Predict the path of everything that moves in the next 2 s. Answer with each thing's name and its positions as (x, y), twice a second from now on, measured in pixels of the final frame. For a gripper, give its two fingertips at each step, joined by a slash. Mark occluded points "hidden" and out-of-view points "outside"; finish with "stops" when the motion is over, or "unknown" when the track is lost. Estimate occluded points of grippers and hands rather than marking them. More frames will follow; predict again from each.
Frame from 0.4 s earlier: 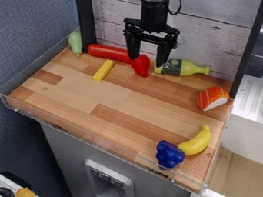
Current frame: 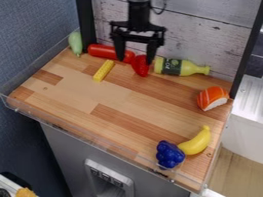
black robot gripper: (120, 61)/(148, 65) (103, 57)/(131, 57) (97, 59)/(121, 61) (100, 65)/(120, 67) (101, 68)/(119, 70)

